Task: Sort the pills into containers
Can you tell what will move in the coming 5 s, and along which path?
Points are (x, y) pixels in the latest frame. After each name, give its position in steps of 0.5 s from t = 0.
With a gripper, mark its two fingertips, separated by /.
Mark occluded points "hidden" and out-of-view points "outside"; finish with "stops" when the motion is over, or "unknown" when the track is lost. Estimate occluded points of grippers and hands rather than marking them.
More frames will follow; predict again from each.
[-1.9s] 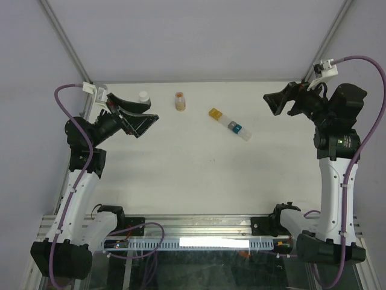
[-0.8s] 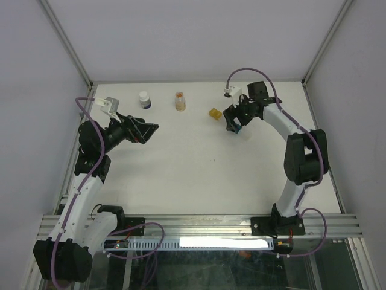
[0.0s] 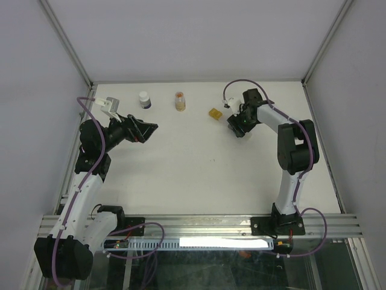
multicolour pill organizer: (230, 124) (222, 138) (216, 153) (213, 171) (210, 185) stops
robot's left gripper: (142, 120)/(156, 124) (145, 122)/(158, 127) (172, 139)/(178, 156) (194, 168)/(199, 192) (198, 174)/(203, 196) (211, 174)/(215, 193) (211, 178)/(215, 193) (210, 181)/(213, 194) stops
robot's right gripper: (238, 136)/(245, 129) (239, 138)/(243, 133) (229, 171)/(230, 163) (228, 186)/(226, 177) (230, 186)/(226, 170) (235, 189)/(229, 172) (234, 187)/(228, 172) (232, 186)/(227, 171) (230, 188)/(225, 173) (229, 187)/(225, 177) (229, 186)/(226, 178)

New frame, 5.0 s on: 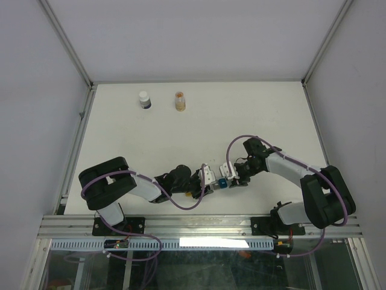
multicolour pill organizer: (211, 187) (212, 187) (212, 187) (212, 187) (210, 185) (207, 179) stops
robot's left gripper: (211, 182)/(213, 191) (211, 183)/(213, 191) (212, 183)/(214, 191) (212, 183)/(214, 191) (210, 181)/(212, 190) (202, 168)/(207, 182) (200, 153)/(208, 171) (192, 147)/(203, 159) (176, 118)/(191, 120) (169, 97)/(186, 97) (173, 101)/(186, 103)
robot's right gripper: (229, 187)/(226, 178) (229, 187)/(227, 179) (230, 174)/(230, 163) (227, 173)/(227, 164) (228, 172)/(229, 162) (230, 164)/(232, 153) (232, 161)/(234, 149) stops

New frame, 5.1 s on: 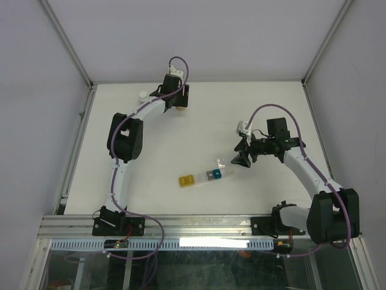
clear pill bottle with orange top: (180, 101) (182, 105) (196, 122) (216, 143) (224, 141) (226, 140) (227, 139) (228, 140) (229, 149) (230, 156) (230, 156)
robot's left gripper: (174, 101)/(186, 102) (178, 99)/(187, 100) (191, 114)/(197, 114) (211, 138)/(217, 139) (220, 137)/(226, 136) (221, 137)/(228, 136) (222, 138)/(229, 136) (212, 138)/(225, 142) (204, 142)/(212, 166) (215, 146)/(218, 168) (220, 147)/(223, 163)
robot's right gripper: (231, 161)/(234, 150) (231, 162)/(233, 150) (230, 150)/(233, 126) (228, 155)/(229, 133) (222, 152)/(224, 134) (219, 150)/(222, 134) (219, 148)/(221, 136) (222, 148)/(224, 137) (225, 159)/(224, 147) (226, 165)/(224, 152) (226, 165)/(224, 153)

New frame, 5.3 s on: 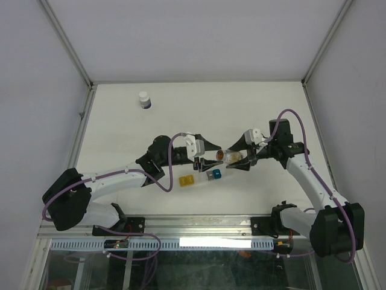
robot's left gripper: (221, 148)/(223, 161) (222, 150)/(224, 159) (220, 149)/(226, 154) (210, 141)/(227, 150) (212, 143)/(218, 167) (221, 145)/(224, 163) (222, 149)/(224, 158) (219, 151)/(225, 155) (204, 136)/(215, 149) (219, 142)/(221, 165) (228, 146)/(228, 165)

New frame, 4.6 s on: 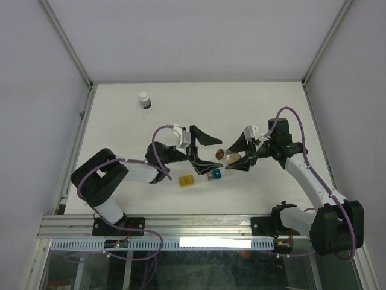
clear pill bottle with orange top: (229, 157) (229, 156) (229, 155) (228, 154) (227, 151) (227, 148) (227, 151) (227, 153) (228, 153) (228, 149) (228, 148)
robot's left gripper: (222, 142)/(223, 164) (228, 147)/(229, 164) (228, 145)/(230, 161) (228, 147)/(229, 155) (221, 141)/(227, 144) (207, 131)/(222, 135) (212, 141)/(218, 163) (223, 144)/(225, 160) (224, 147)/(226, 155) (222, 143)/(228, 146) (215, 135)/(232, 141)
robot's right gripper: (225, 166)/(223, 154) (225, 165)/(223, 153) (225, 165)/(223, 153) (225, 164)/(223, 153) (223, 159)/(222, 148) (223, 156)/(223, 145) (223, 160)/(222, 149) (223, 162)/(222, 151) (224, 163)/(222, 152) (223, 159)/(223, 148) (223, 157)/(224, 147)

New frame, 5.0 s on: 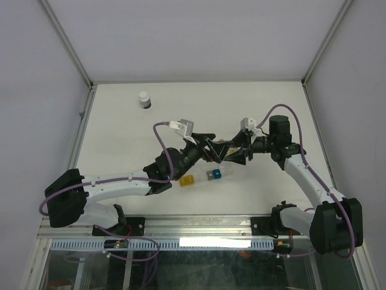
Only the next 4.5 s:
robot's left gripper: (214, 134)/(232, 141) (217, 137)/(223, 159) (228, 145)/(229, 161) (229, 145)/(230, 156) (228, 145)/(229, 157) (226, 147)/(227, 155) (224, 143)/(230, 146) (221, 141)/(235, 146) (215, 137)/(228, 150) (214, 142)/(216, 165)

